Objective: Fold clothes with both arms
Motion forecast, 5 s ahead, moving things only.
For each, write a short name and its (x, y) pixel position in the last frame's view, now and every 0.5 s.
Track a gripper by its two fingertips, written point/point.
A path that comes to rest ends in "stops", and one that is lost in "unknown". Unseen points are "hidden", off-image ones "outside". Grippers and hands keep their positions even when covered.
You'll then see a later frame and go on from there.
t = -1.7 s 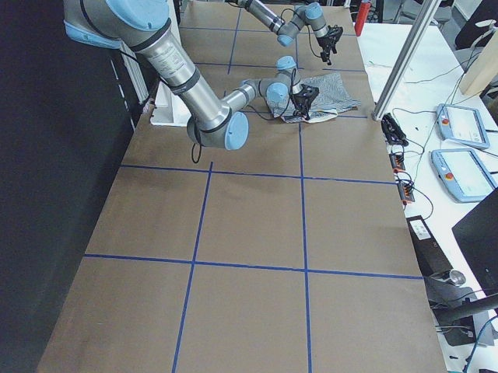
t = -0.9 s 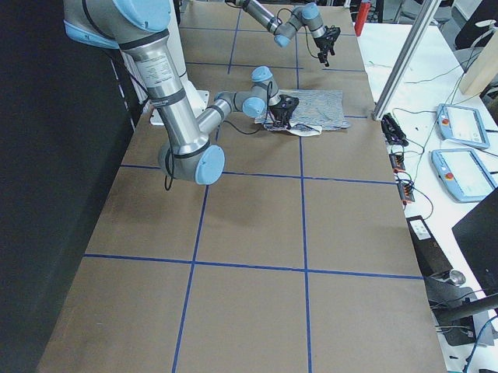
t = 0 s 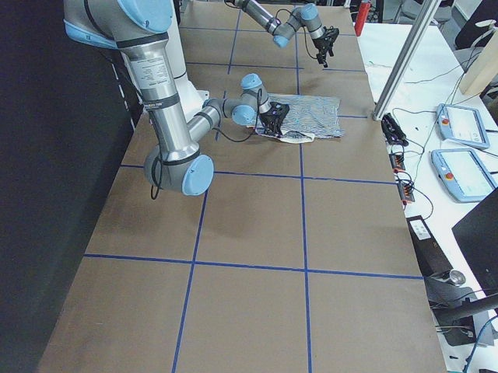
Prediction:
robot's right gripper: (281, 135)/(280, 138) (279, 124)/(274, 137) (266, 114)/(264, 126) (252, 115)/(255, 122) (246, 117)/(250, 122) (249, 120)/(250, 121) (250, 119)/(252, 121) (251, 118)/(254, 120) (251, 119)/(254, 121) (252, 121)/(253, 122) (256, 119)/(256, 119)

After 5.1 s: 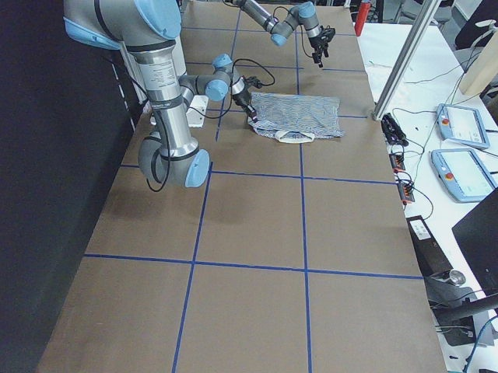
robot's left gripper: (327, 60)/(321, 69) (326, 60)/(321, 69) (326, 60)/(321, 69) (319, 61)/(314, 68) (291, 69)/(289, 73) (269, 87)/(270, 89) (260, 94)/(261, 96) (255, 97)/(256, 99) stops
robot's right gripper: (256, 122)/(256, 122) (249, 136)/(249, 136) (245, 132)/(247, 138) (251, 115)/(252, 129) (256, 111)/(254, 128) (263, 114)/(259, 133) (264, 116)/(259, 134) (265, 116)/(260, 134) stops

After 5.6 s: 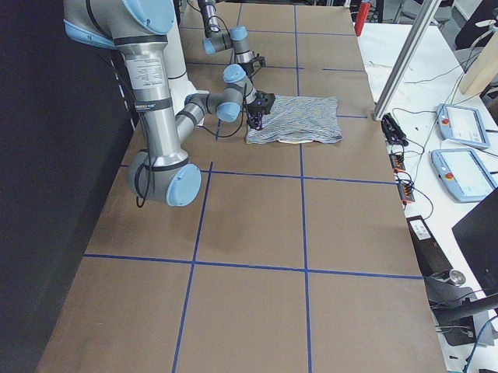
striped shirt: (294, 120) (294, 120) (294, 120) (294, 120) (294, 120) (294, 120) (295, 120) (292, 119) (284, 116) (276, 114) (272, 113)
robot's left gripper: (253, 99)/(253, 99) (253, 99)/(253, 99) (253, 99)/(253, 99) (253, 99)/(253, 99) (253, 99)/(253, 99) (253, 99)/(253, 99) (253, 99)/(253, 99) (252, 98)/(252, 99) (247, 85)/(247, 86) (239, 70)/(239, 70) (246, 71)/(246, 71)
robot's right gripper: (268, 114)/(261, 128) (265, 122)/(257, 131) (259, 125)/(250, 134) (258, 125)/(249, 133) (261, 127)/(252, 134) (261, 128)/(252, 135) (260, 129)/(256, 132) (259, 129)/(258, 130) (256, 114)/(256, 115) (241, 99)/(241, 99) (246, 103)/(245, 103)

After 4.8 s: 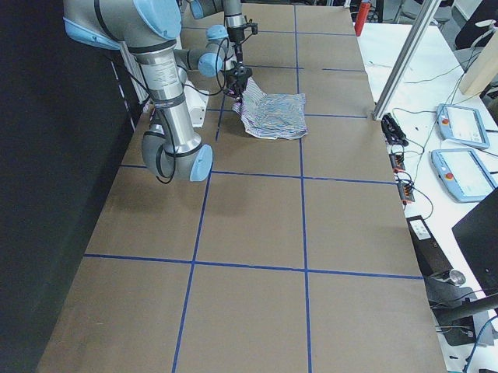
striped shirt: (271, 113) (275, 113) (279, 113) (282, 114) (286, 116) (286, 116) (286, 116) (286, 116) (286, 116) (289, 118) (292, 120)
robot's left gripper: (241, 71)/(241, 71) (261, 72)/(261, 72) (281, 76)/(281, 76) (292, 85)/(292, 85) (295, 92)/(295, 92) (300, 85)/(299, 91) (306, 73)/(303, 81) stops
robot's right gripper: (242, 102)/(241, 102) (257, 106)/(257, 106) (275, 110)/(274, 110) (291, 117)/(291, 118) (297, 121)/(296, 122) (302, 118)/(297, 123) (301, 106)/(292, 118) (283, 112)/(278, 123) (280, 116)/(277, 126) (290, 118)/(287, 128) (301, 125)/(298, 135)

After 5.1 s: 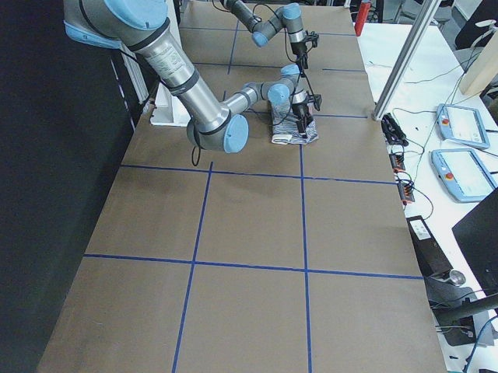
robot's left gripper: (306, 71)/(303, 79) (306, 72)/(303, 80) (305, 72)/(302, 80) (295, 59)/(290, 66) (293, 29)/(286, 38) (294, 1)/(286, 11) outside/(281, 8) outside/(278, 3) stops
robot's right gripper: (307, 129)/(304, 138) (325, 128)/(323, 138) (329, 122)/(326, 133) (318, 125)/(317, 138) (297, 160)/(300, 177) (266, 210)/(269, 232) (242, 232)/(240, 256) (240, 232)/(236, 258) (241, 232)/(237, 258) (245, 232)/(241, 258) (245, 232)/(242, 258)

